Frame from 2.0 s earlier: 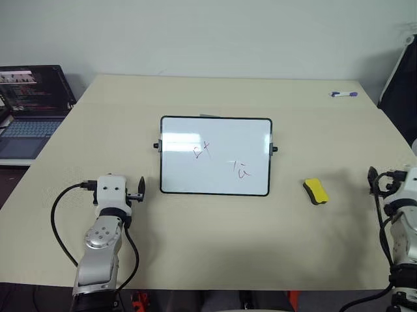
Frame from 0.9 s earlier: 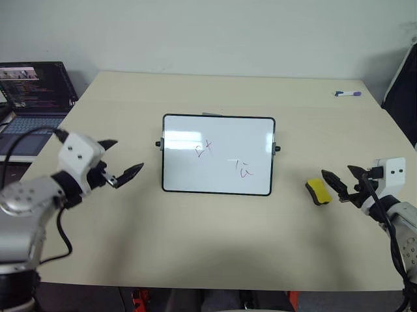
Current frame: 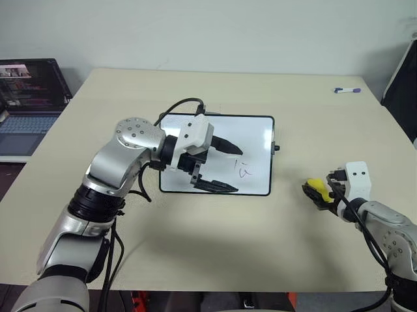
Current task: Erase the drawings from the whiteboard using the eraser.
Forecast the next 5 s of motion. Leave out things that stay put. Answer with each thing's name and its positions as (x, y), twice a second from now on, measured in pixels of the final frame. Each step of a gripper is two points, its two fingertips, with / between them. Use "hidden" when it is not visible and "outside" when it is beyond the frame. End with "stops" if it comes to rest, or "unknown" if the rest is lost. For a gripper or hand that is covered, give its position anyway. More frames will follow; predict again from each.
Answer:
yellow and black eraser: (317, 191) (318, 190) (311, 186) (291, 177) (270, 170) (249, 163) (249, 160) (252, 164) (255, 167) (250, 170) (231, 149)
left gripper: (238, 190)/(243, 154) (237, 191)/(240, 156) (214, 194)/(207, 164) (201, 204)/(190, 176) (199, 208)/(188, 181) (197, 213)/(186, 186) (188, 206)/(175, 182) (175, 192)/(157, 173) (166, 183)/(145, 168) stops
right gripper: (302, 185)/(327, 177) (306, 185)/(323, 181) (297, 180)/(315, 180) (278, 173)/(295, 171) (261, 170)/(272, 164) (243, 166)/(250, 156) (244, 166)/(251, 153) (246, 170)/(256, 158) (248, 173)/(259, 161) (242, 174)/(254, 164) (225, 154)/(234, 142)

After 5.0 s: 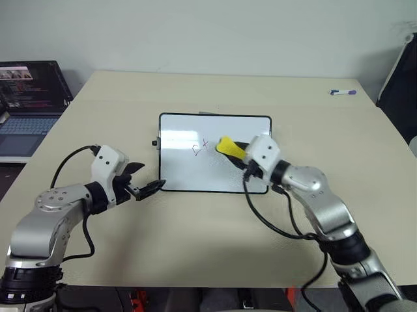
yellow and black eraser: (231, 149) (206, 145) (205, 153) (202, 166) (202, 159) (202, 157) (203, 153) (198, 151) (212, 129) (218, 154) (204, 154)
left gripper: (166, 180)/(145, 164) (174, 184)/(156, 166) (178, 190)/(160, 171) (180, 193)/(163, 173) (181, 194)/(164, 175) (181, 194)/(165, 176) (182, 195)/(165, 176) (184, 194)/(167, 175) stops
right gripper: (225, 154)/(234, 142) (203, 150)/(208, 137) (202, 159)/(204, 146) (199, 171)/(199, 158) (199, 164)/(199, 152) (200, 162)/(200, 150) (201, 159)/(201, 146) (197, 157)/(197, 144) (208, 136)/(211, 123) (216, 160)/(215, 148) (203, 160)/(203, 148)

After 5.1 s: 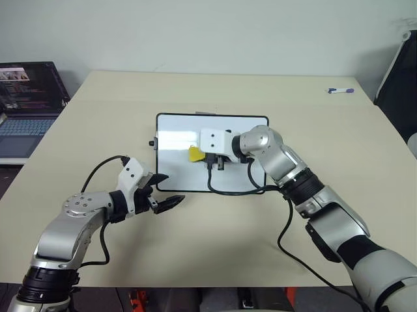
yellow and black eraser: (201, 154) (198, 148) (200, 153) (201, 153) (199, 147) (201, 135) (246, 155) (291, 174) (317, 185) (316, 184) (319, 186)
left gripper: (186, 196)/(169, 177) (186, 196)/(169, 177) (186, 196)/(169, 177) (186, 197)/(170, 177) (187, 197)/(170, 178) (187, 198)/(171, 178) (221, 202)/(213, 178) (256, 207)/(255, 178) (271, 201)/(272, 170) (237, 163)/(223, 138) (160, 185)/(128, 184)
right gripper: (200, 161)/(201, 148) (197, 155)/(197, 142) (199, 159)/(198, 147) (199, 159)/(198, 146) (198, 153)/(197, 140) (199, 142)/(199, 129) (241, 157)/(247, 148) (283, 173)/(295, 167) (305, 178)/(322, 175) (292, 166)/(320, 160) (306, 204)/(338, 200)

